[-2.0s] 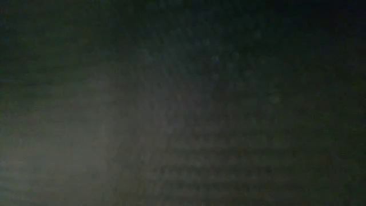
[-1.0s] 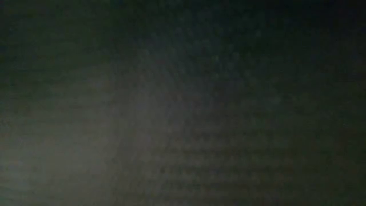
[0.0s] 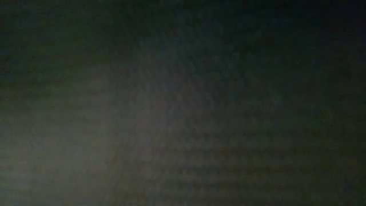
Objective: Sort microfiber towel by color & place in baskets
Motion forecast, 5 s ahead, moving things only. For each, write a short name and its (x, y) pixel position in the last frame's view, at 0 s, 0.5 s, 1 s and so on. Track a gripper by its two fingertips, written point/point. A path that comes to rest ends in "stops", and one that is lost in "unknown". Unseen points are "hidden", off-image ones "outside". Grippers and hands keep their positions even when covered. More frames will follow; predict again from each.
pale blue towel with teal trim: (183, 103) (183, 103) (183, 103) (182, 103) (181, 102) (185, 96) (186, 67) (206, 25) (252, 23) (295, 20) (304, 35)

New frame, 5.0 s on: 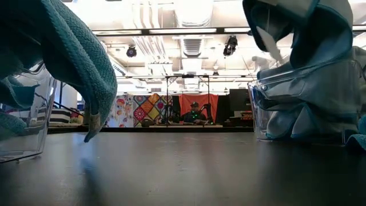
pale blue towel with teal trim: (304, 35) (305, 53) (309, 71) (314, 79) (317, 72) (319, 64) (320, 72) stops
right gripper: outside outside (317, 46)/(324, 51) (328, 65)/(336, 69) (323, 48)/(331, 52) (322, 10)/(352, 10) outside outside outside outside outside

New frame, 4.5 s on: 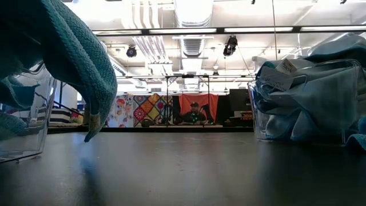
teal microfiber towel: (361, 135) (359, 134) (357, 133) (323, 84) (159, 58) (143, 70) (172, 89) (189, 99) (181, 100) (164, 98) (184, 101)
clear plastic basket: (313, 103) (313, 103) (313, 103) (312, 103) (307, 104) hidden hidden (306, 104) (306, 104) (306, 104) hidden

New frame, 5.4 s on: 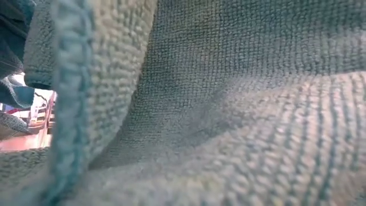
teal microfiber towel: (200, 103) (169, 94) (169, 94) (159, 84) (122, 45) (86, 6) (57, 14) (49, 29) stops

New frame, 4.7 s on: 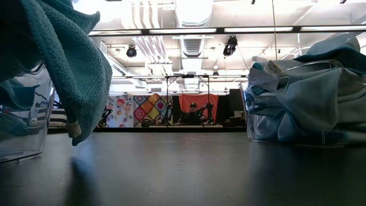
right gripper: outside outside outside outside (175, 37)/(183, 48) (168, 47)/(176, 56) (164, 52)/(173, 60) (178, 33)/(184, 43) (214, 45)/(217, 53) (247, 48)/(247, 57) (266, 38)/(264, 48)
left gripper: outside outside outside outside outside outside (73, 26)/(82, 23) (67, 28)/(76, 25) stops

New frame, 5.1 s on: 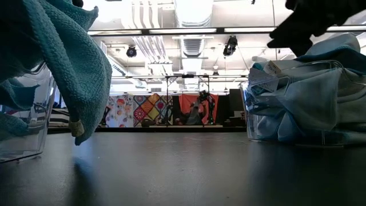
right gripper: (270, 36)/(268, 46) (280, 45)/(281, 51) (288, 54)/(291, 57) (286, 63)/(289, 66) (288, 70)/(292, 73) (288, 73)/(292, 76) stops
left gripper: (66, 29)/(74, 26) (69, 29)/(78, 26) (74, 31)/(83, 27) (83, 33)/(91, 29) (83, 33)/(92, 28) (83, 31)/(93, 25) (82, 34)/(90, 29) (86, 37)/(95, 31) outside outside outside

